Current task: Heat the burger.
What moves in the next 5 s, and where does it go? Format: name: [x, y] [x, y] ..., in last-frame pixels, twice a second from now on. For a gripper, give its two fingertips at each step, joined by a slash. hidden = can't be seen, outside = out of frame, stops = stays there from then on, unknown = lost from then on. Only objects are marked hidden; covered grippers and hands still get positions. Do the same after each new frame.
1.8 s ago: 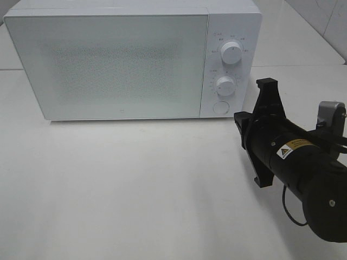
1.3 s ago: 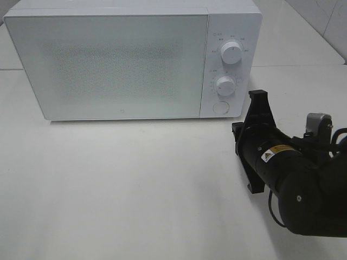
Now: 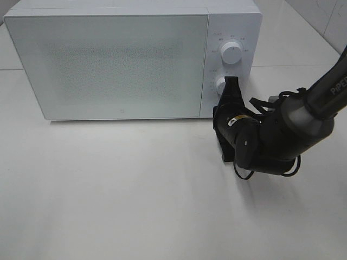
white microwave door: [111, 67] [111, 67] [100, 82] [90, 97] [80, 113] [77, 115] [74, 116] stops
right gripper: [218, 108]/[218, 111] [221, 107]/[221, 110] [220, 107]/[220, 110] [220, 106]/[220, 110] [220, 106]/[220, 109] [222, 106]/[222, 110] [225, 107]/[225, 110] [212, 122]/[214, 125] [207, 145]/[211, 147] [216, 154]/[220, 155] [229, 149]/[232, 151]

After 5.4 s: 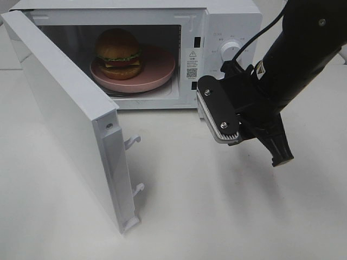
burger: [118, 55] [118, 55] [118, 55] [118, 55] [118, 55] [118, 55] [118, 55] [118, 55] [118, 58] [118, 61] [118, 65]
pink plate: [133, 69] [133, 69] [133, 69] [133, 69] [133, 69] [133, 69] [133, 69] [133, 69] [133, 72] [133, 75] [133, 79]
right gripper: [229, 140]/[232, 144] [226, 123]/[224, 138] [205, 112]/[204, 127] [185, 100]/[184, 116] [166, 90]/[165, 107] [155, 89]/[155, 106] [147, 88]/[146, 105] [146, 86]/[147, 102] [146, 89]/[147, 102] [146, 92]/[147, 103] [146, 96]/[147, 103]

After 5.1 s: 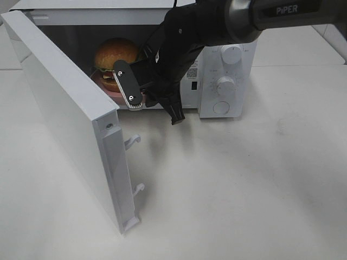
burger: [118, 66] [115, 70] [115, 75] [127, 81] [148, 87] [170, 97] [192, 99] [233, 112] [290, 109] [340, 110] [346, 106]
pink plate: [133, 80] [131, 85] [132, 89] [145, 97] [167, 105] [189, 118] [215, 124] [258, 144] [313, 145] [346, 144] [346, 136]
right gripper: [146, 97]/[147, 103] [150, 99]/[152, 105] [158, 102]/[159, 108] [177, 109]/[178, 115] [201, 122]/[202, 129] [223, 145]/[226, 155] [246, 160]/[253, 172] [280, 185]/[286, 199] [326, 185]/[330, 200] [346, 181]/[346, 196] [346, 176]/[346, 188]

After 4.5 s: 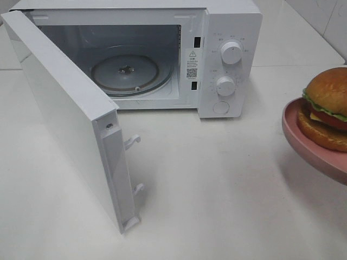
burger: [340, 110] [346, 106] hidden hidden hidden hidden hidden hidden hidden hidden hidden
pink plate: [346, 144] [346, 136] [346, 165] [346, 186] [346, 195] stops
right gripper: [346, 181]/[346, 196] [346, 176]/[346, 188] [346, 191]/[346, 203] [345, 199]/[345, 212] [336, 201]/[337, 217] [327, 183]/[323, 204] [287, 159]/[310, 194] [310, 166]/[332, 205] outside outside outside

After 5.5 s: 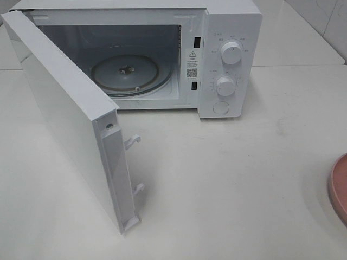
white microwave door: [74, 116] [74, 116] [74, 116] [74, 116] [74, 116] [75, 116] [77, 115] [79, 113] [92, 101] [109, 81] [111, 68]
left gripper: outside outside outside outside outside outside outside [47, 94]/[50, 97] [68, 84]/[71, 87] [101, 67]/[105, 69] [126, 51]/[130, 53]

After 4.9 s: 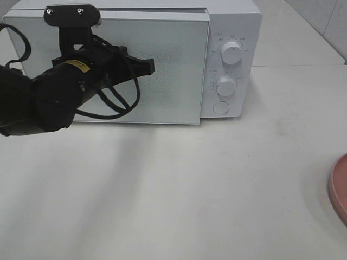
left gripper: [121, 51]/[125, 53] [144, 54]/[148, 55] [148, 55]/[152, 57] [182, 109]/[189, 112] [152, 131]/[159, 134] [76, 103]/[84, 106] outside outside outside outside outside

